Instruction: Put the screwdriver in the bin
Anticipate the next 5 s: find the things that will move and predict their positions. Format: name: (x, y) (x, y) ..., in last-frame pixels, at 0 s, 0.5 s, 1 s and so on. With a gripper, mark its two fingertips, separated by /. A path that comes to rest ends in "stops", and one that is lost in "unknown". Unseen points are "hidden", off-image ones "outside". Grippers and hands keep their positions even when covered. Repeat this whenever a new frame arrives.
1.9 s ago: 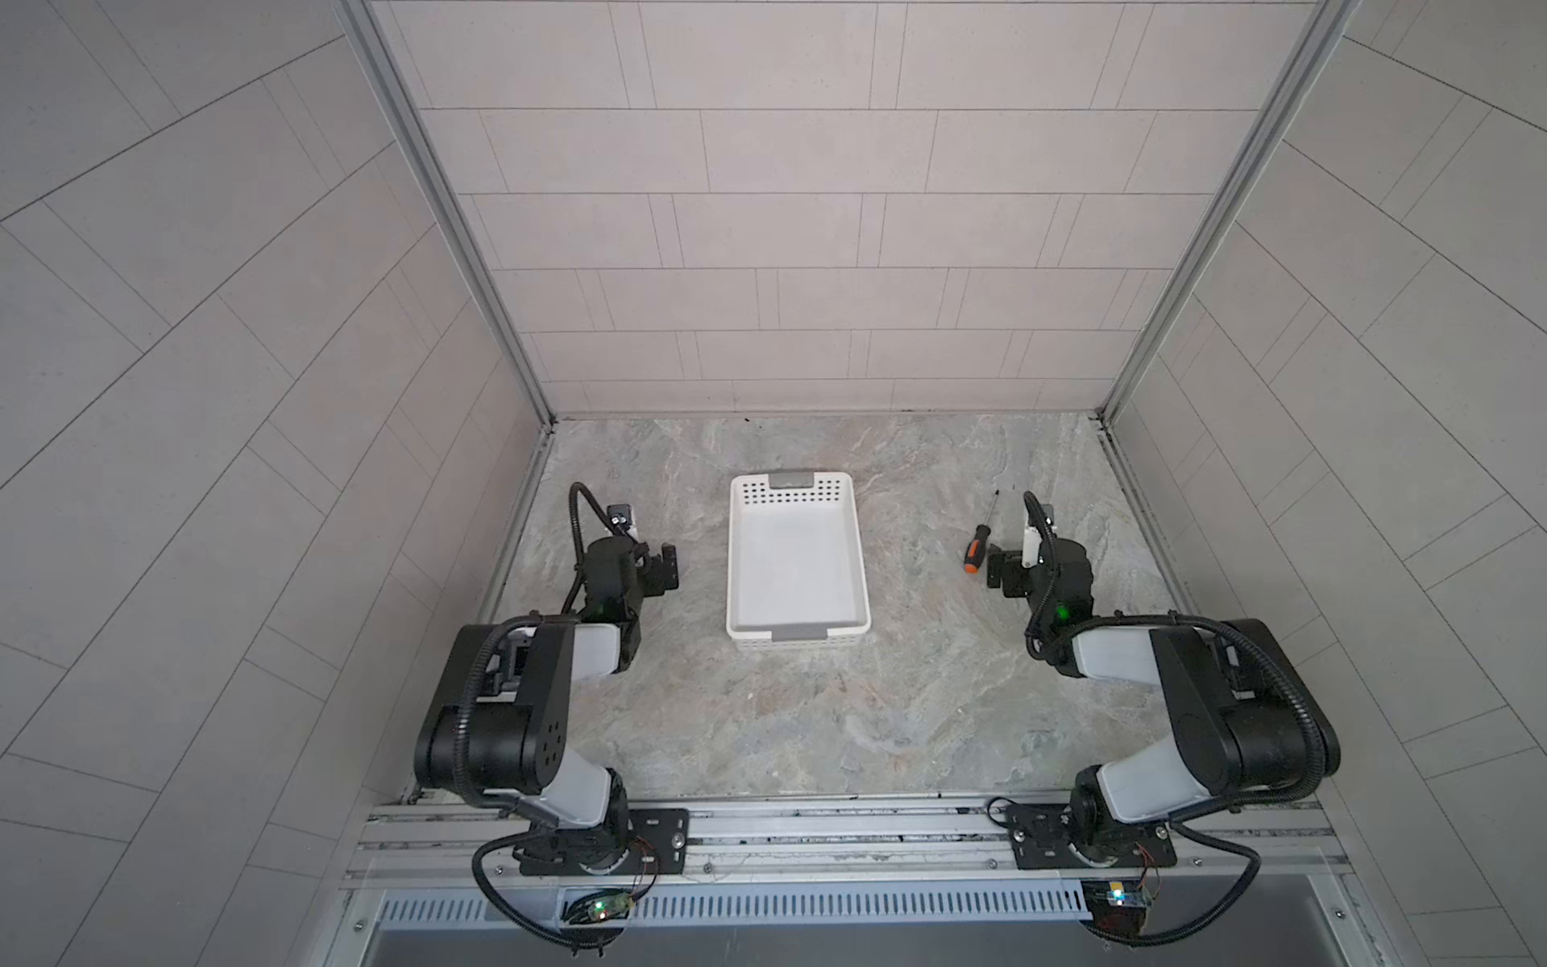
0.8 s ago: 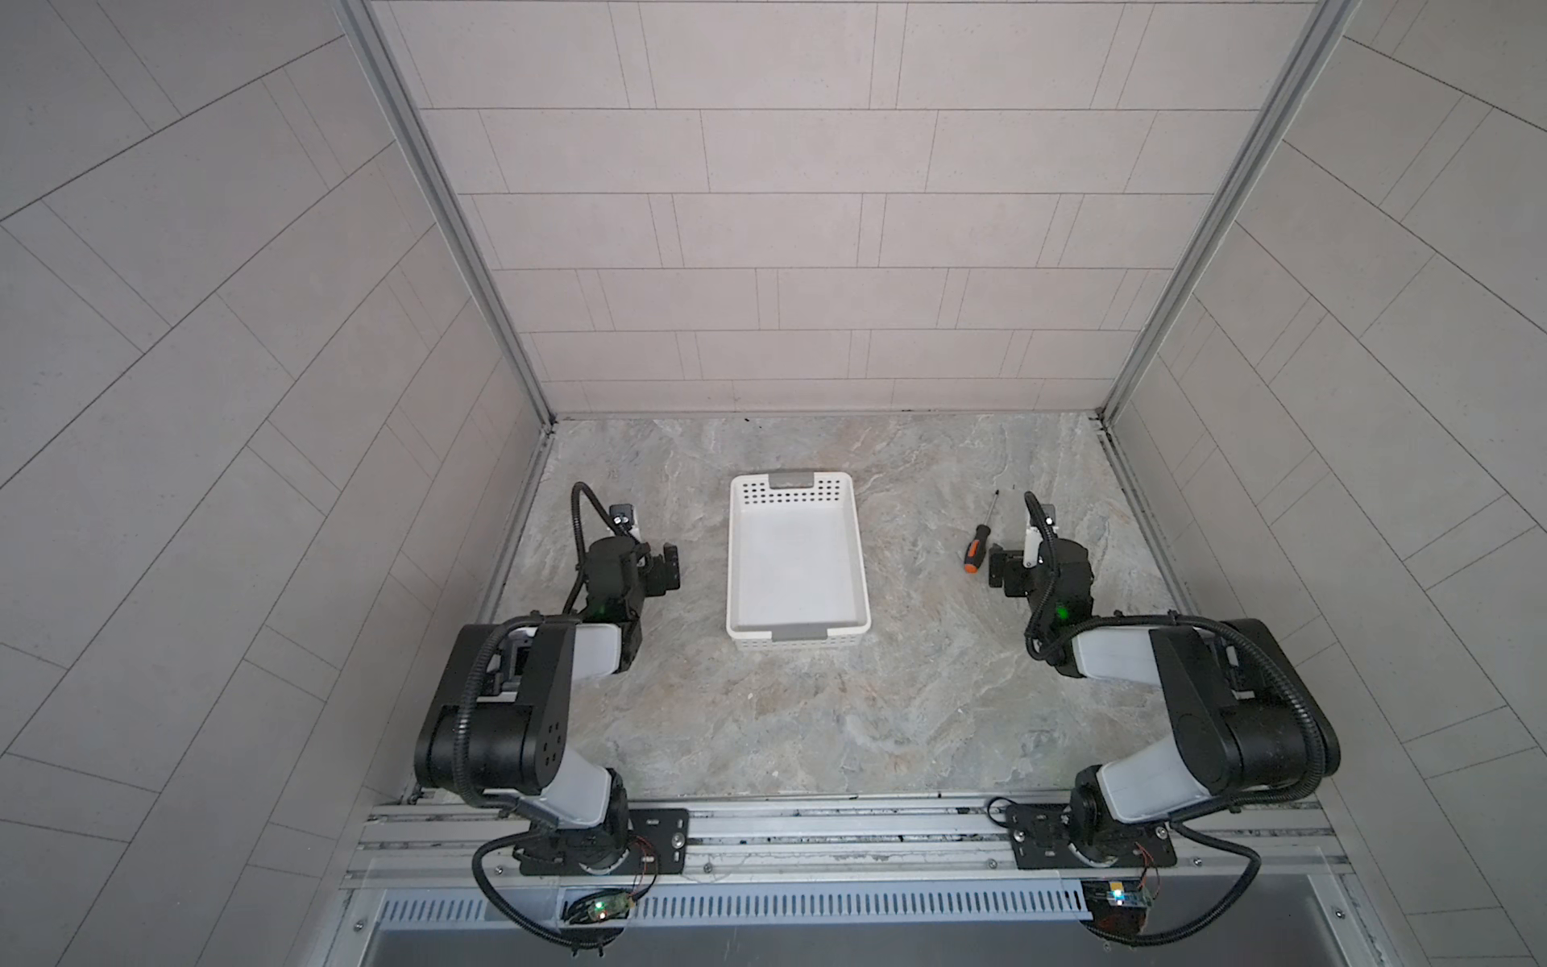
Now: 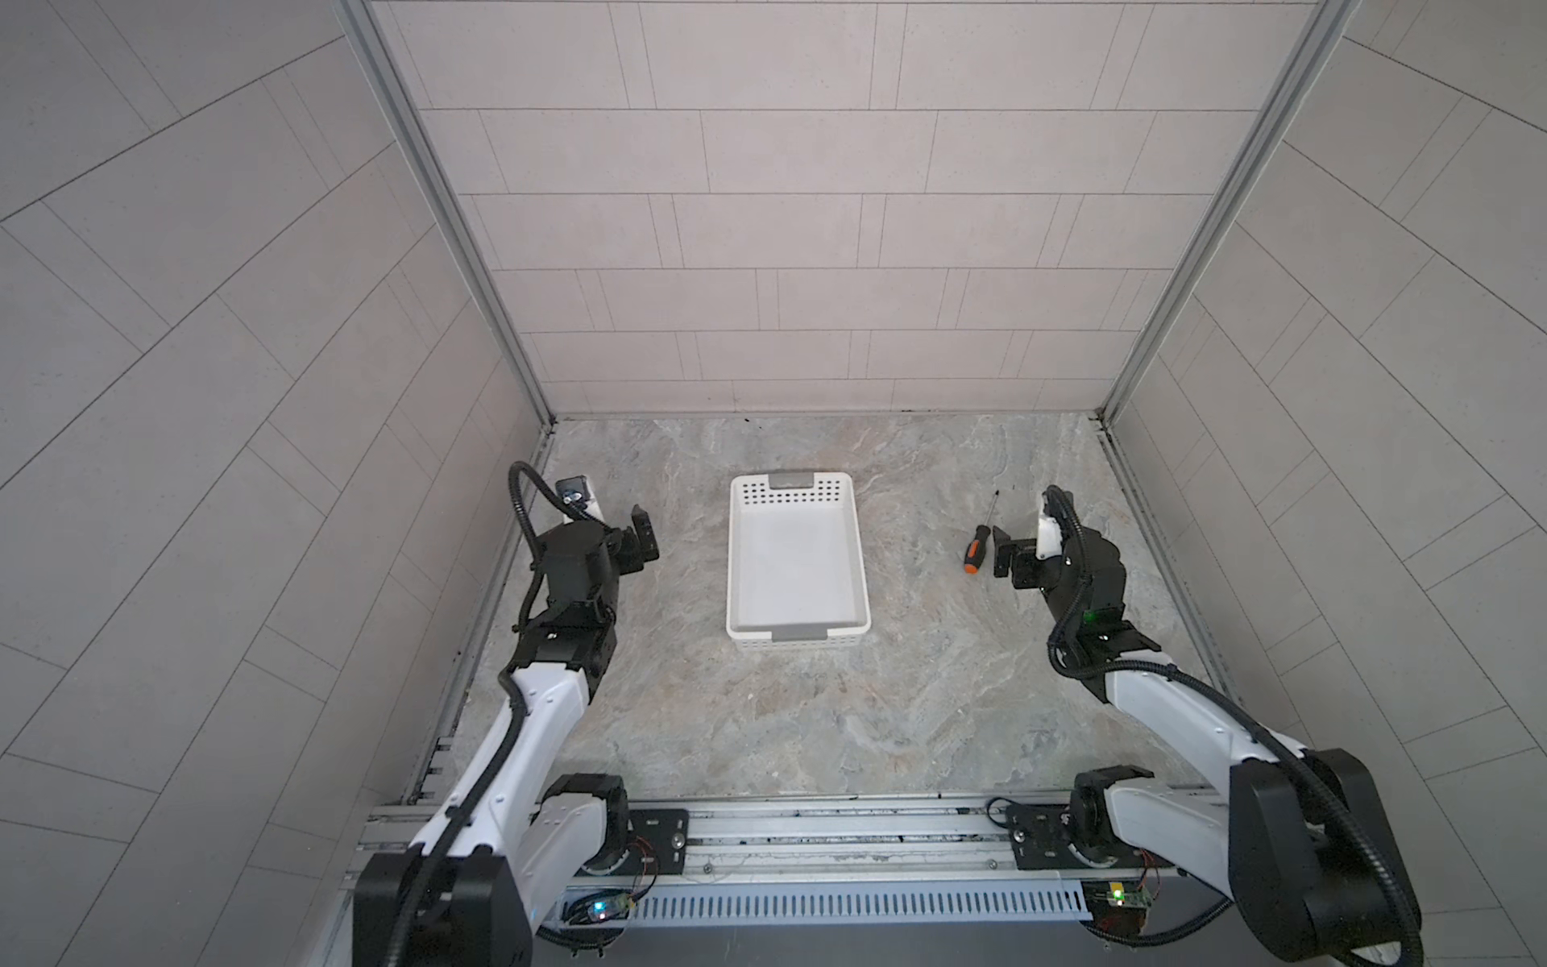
left gripper: (626, 527)/(638, 508) (633, 505)/(665, 505) (660, 488)/(694, 498) stops
right gripper: (996, 527)/(1020, 539) (964, 483)/(998, 491) (940, 503)/(967, 500) (952, 530)/(980, 529) (963, 551)/(991, 551) (968, 552)/(991, 552) (973, 553)/(991, 553) (914, 534)/(928, 532) (841, 566)/(856, 561) (793, 585)/(807, 580) (791, 587)/(806, 582)

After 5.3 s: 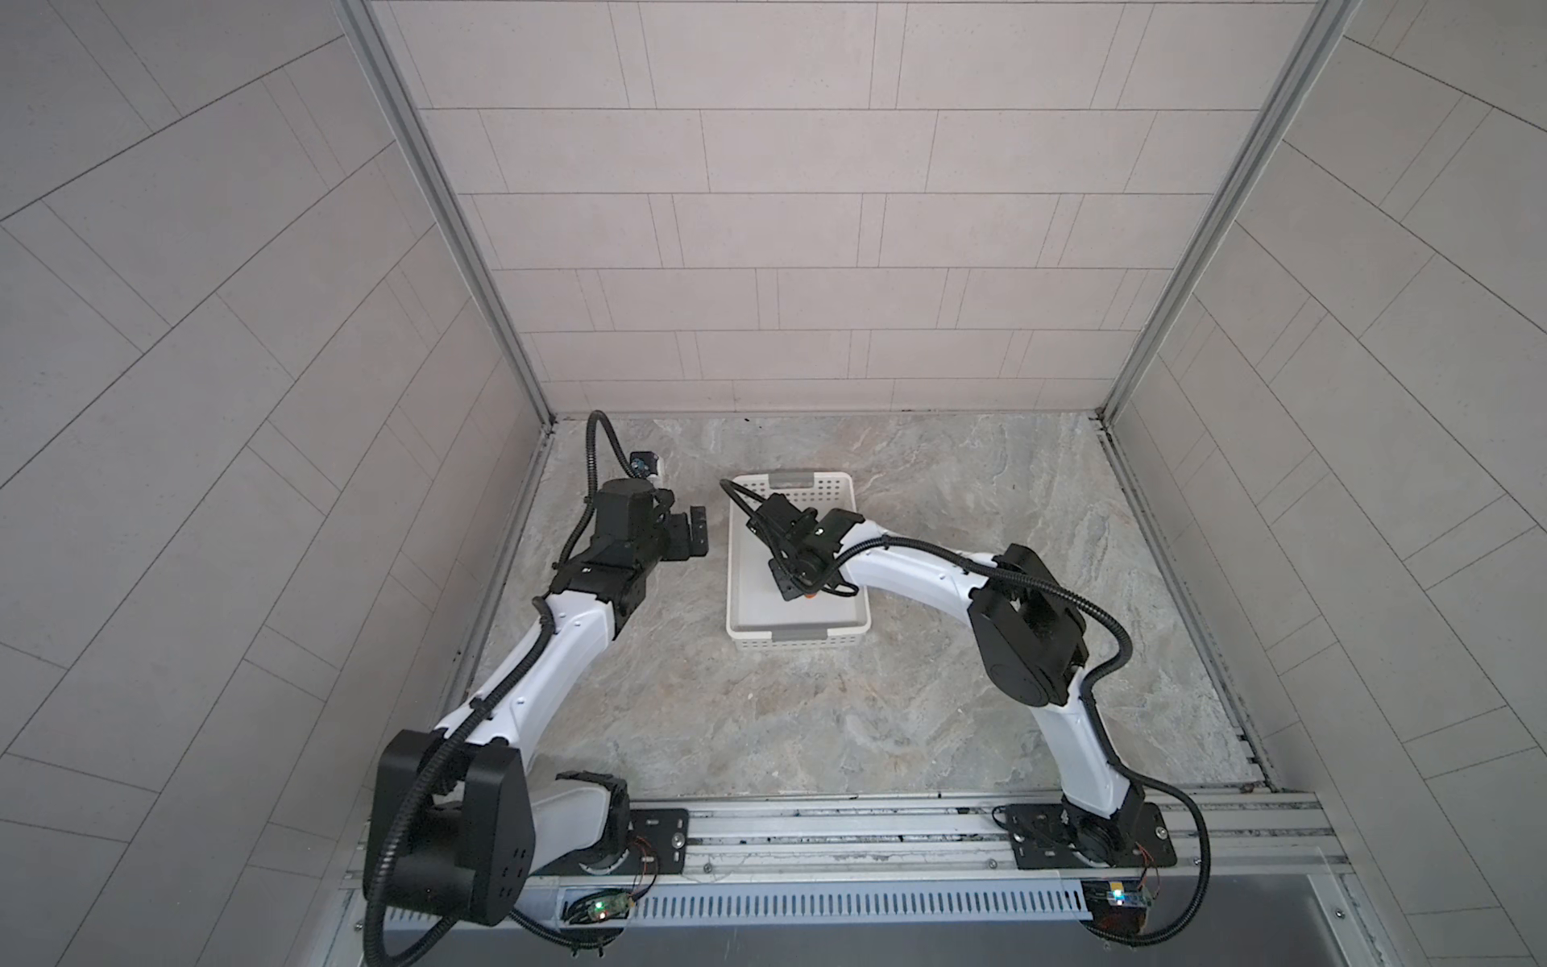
left gripper: (665, 493)/(699, 508) (665, 493)/(699, 508) (665, 493)/(699, 508) (661, 501)/(695, 510) (656, 511)/(684, 510) (650, 525)/(673, 521) (644, 537)/(663, 533) (635, 539)/(652, 537) (626, 542)/(644, 540) (638, 550)/(660, 549) (645, 551)/(667, 549)
right gripper: (790, 587)/(805, 583) (788, 587)/(817, 578) (794, 583)/(821, 572) (820, 521)/(847, 509) (945, 486)/(973, 483) (985, 504)/(1010, 504) (998, 530)/(1019, 531) (1005, 544)/(1024, 547) (999, 545)/(1019, 551) (986, 546)/(1010, 551) (986, 546)/(1010, 551)

